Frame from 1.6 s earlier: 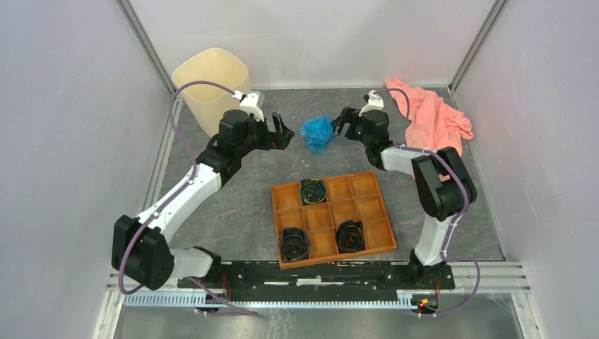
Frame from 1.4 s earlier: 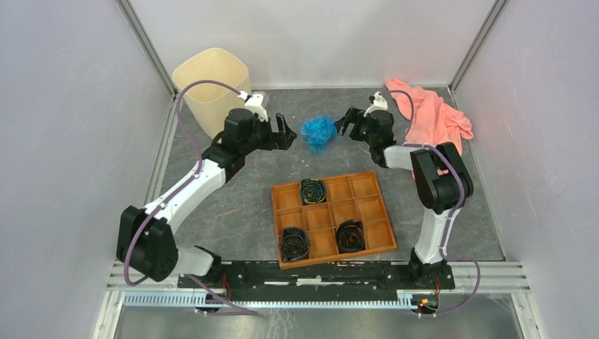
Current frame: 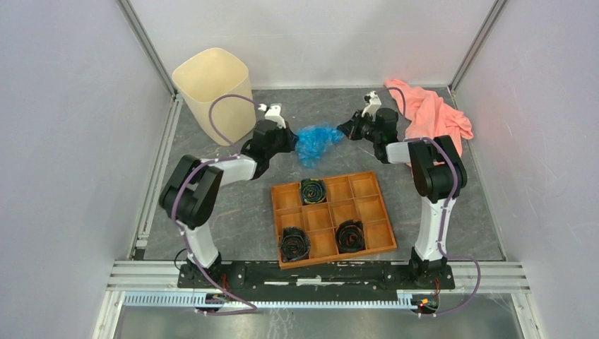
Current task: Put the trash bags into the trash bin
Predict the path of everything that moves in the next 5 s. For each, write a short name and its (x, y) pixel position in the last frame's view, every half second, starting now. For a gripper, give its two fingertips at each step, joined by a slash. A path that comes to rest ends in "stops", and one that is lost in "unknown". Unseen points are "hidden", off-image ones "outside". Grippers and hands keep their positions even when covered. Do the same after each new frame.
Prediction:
blue plastic trash bag: (316, 143) (317, 135) (320, 143) (321, 143) (323, 141) (330, 135) (320, 137) (310, 140) (300, 143) (295, 140) (296, 124)
robot's left gripper: (298, 137)/(298, 137) (283, 126)/(284, 126) (262, 135)/(285, 130) (320, 141)/(345, 149) (315, 141)/(321, 144) (313, 114)/(313, 114) (301, 107)/(301, 107) (290, 114)/(290, 114) (263, 128)/(263, 128) (261, 125)/(261, 125) (262, 121)/(262, 121)
robot's right gripper: (339, 127)/(339, 127) (357, 126)/(357, 126) (359, 128)/(359, 128) (362, 128)/(362, 128) (364, 127)/(364, 127) (360, 122)/(365, 120) (355, 139)/(369, 136) (361, 146)/(374, 144) (340, 153)/(349, 150) (320, 152)/(326, 145) (319, 130)/(319, 130)

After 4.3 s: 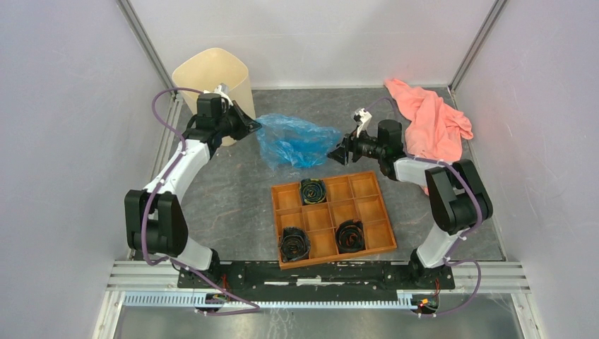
blue plastic trash bag: (296, 141) (293, 136) (300, 101) (291, 139) (297, 148) (298, 148) (300, 153) (302, 151) (308, 145) (322, 55) (303, 124)
robot's left gripper: (260, 125)/(260, 125) (261, 123)/(261, 123) (261, 98)/(261, 98) (265, 155)/(265, 155) (263, 152)/(263, 152) (262, 150)/(262, 150) (261, 158)/(266, 155) (261, 175)/(275, 165) (273, 162)/(273, 162) (274, 64)/(274, 64) (267, 166)/(267, 166)
robot's right gripper: (328, 155)/(337, 147) (315, 146)/(315, 146) (332, 97)/(332, 97) (310, 156)/(317, 150) (313, 145)/(327, 127) (317, 145)/(326, 130) (322, 159)/(322, 159) (327, 146)/(327, 146) (331, 143)/(331, 143) (371, 34)/(371, 34) (360, 140)/(360, 140)

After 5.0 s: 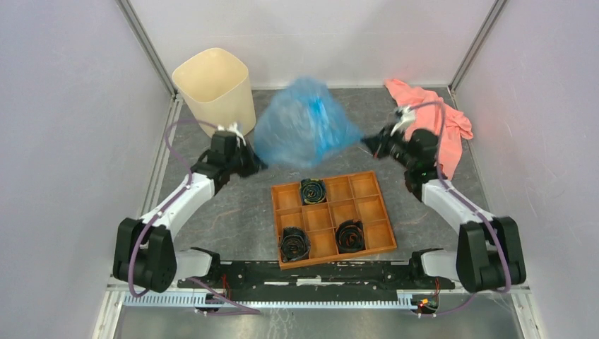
blue plastic trash bag: (303, 125) (320, 66) (310, 120) (308, 79) (297, 96) (302, 135) (305, 147) (310, 150) (328, 135) (355, 137) (362, 138)
robot's left gripper: (267, 164)/(267, 164) (258, 66)/(258, 66) (260, 168)/(260, 168) (250, 86)/(250, 86) (252, 158)/(252, 158) (294, 106)/(294, 106) (310, 106)/(310, 106) (314, 106)/(314, 106) (248, 106)/(276, 102) (217, 62)/(246, 60) (232, 97)/(247, 99)
robot's right gripper: (361, 138)/(361, 138) (375, 45)/(375, 45) (351, 155)/(351, 155) (375, 60)/(375, 60) (353, 131)/(353, 131) (337, 93)/(337, 93) (316, 117)/(323, 110) (301, 125)/(312, 117) (346, 110)/(346, 110) (368, 107)/(368, 107) (363, 109)/(363, 109)

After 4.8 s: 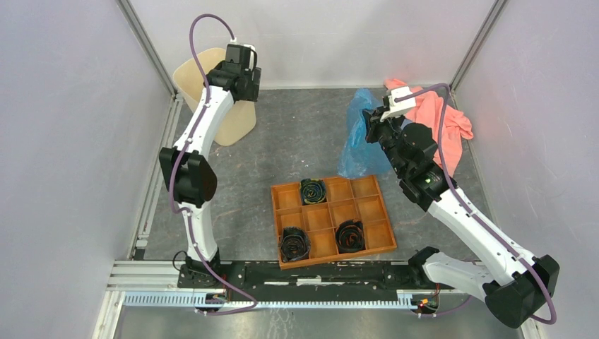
blue plastic trash bag: (363, 139) (359, 138) (341, 122) (322, 99) (291, 78) (259, 72) (237, 88) (233, 102) (240, 106) (239, 115) (239, 126)
cream trash bin: (215, 95) (210, 116) (227, 136) (235, 145) stops
robot's left gripper: (230, 93)/(250, 96) (243, 101)/(243, 101) (263, 130)/(263, 130) (257, 129)/(274, 131) (187, 139)/(217, 135) (179, 149)/(207, 144) (173, 151)/(201, 143) (191, 128)/(220, 119) (177, 123)/(210, 114) (192, 87)/(216, 80) (231, 127)/(244, 124)
robot's right gripper: (364, 109)/(364, 109) (358, 105)/(358, 105) (347, 79)/(347, 79) (349, 52)/(349, 52) (292, 18)/(292, 18) (249, 12)/(249, 12) (247, 22)/(247, 22) (253, 75)/(253, 75) (282, 78)/(282, 78) (265, 95)/(265, 95) (261, 96)/(261, 96)

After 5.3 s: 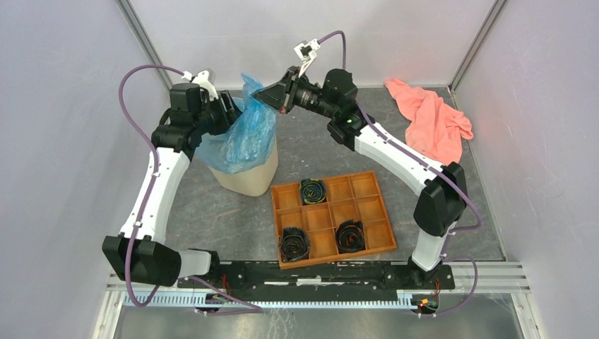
blue plastic trash bag: (241, 131) (242, 123) (244, 120) (245, 120) (241, 121) (236, 119) (239, 129) (242, 126) stops
robot's left gripper: (233, 122)/(247, 118) (228, 121)/(250, 115) (173, 130)/(202, 120) (237, 143)/(254, 153) (218, 124)/(235, 119) (192, 131)/(218, 123) (191, 112)/(220, 104) (211, 135)/(236, 131) (214, 132)/(233, 132) (232, 132)/(242, 133) (234, 133)/(234, 133)
robot's right gripper: (253, 95)/(253, 95) (255, 77)/(255, 77) (270, 77)/(270, 77) (261, 81)/(261, 81) (254, 78)/(254, 78) (247, 88)/(247, 88) (253, 98)/(253, 98) stops

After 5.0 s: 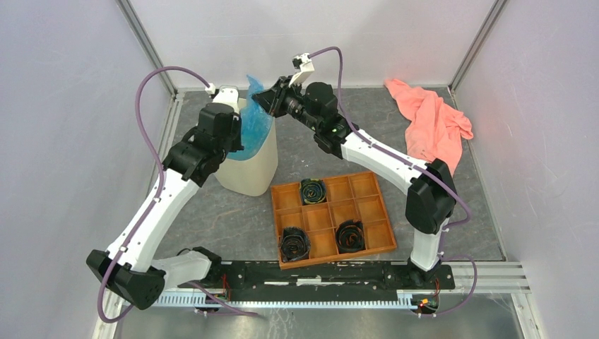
blue plastic trash bag: (244, 126) (243, 128) (241, 124) (241, 123) (241, 124) (240, 130) (231, 127) (236, 141) (238, 140) stops
robot's left gripper: (234, 133)/(234, 133) (214, 126)/(214, 126) (203, 118)/(203, 118) (195, 124)/(195, 124) (202, 111)/(202, 111) (201, 124)/(201, 124) (169, 130)/(169, 130) (177, 146)/(177, 146) (177, 121)/(209, 116) (237, 111)/(261, 118) (227, 111)/(228, 111)
robot's right gripper: (253, 95)/(256, 95) (265, 107)/(284, 98) (283, 105)/(303, 89) (279, 112)/(295, 88) (273, 99)/(281, 93) (277, 121)/(277, 121) (278, 116)/(280, 114) (285, 153)/(285, 153) (289, 148)/(289, 148) (291, 144)/(291, 144) (290, 142)/(290, 142)

